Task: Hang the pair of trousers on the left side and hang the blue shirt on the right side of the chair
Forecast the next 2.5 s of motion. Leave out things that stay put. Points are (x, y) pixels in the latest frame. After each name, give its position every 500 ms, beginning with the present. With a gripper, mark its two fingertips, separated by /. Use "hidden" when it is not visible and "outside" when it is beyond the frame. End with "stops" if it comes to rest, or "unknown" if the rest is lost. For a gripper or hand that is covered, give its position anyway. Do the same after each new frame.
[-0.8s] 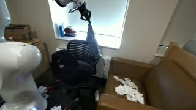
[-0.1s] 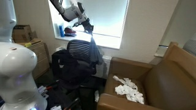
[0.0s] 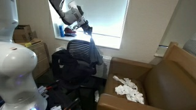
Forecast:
blue shirt: (95, 55) (95, 58) (95, 65) (95, 65) (95, 65) (96, 68)
gripper: (92, 37)/(92, 37) (91, 46)/(91, 46) (83, 51)/(83, 51) (78, 53)/(79, 53) stops

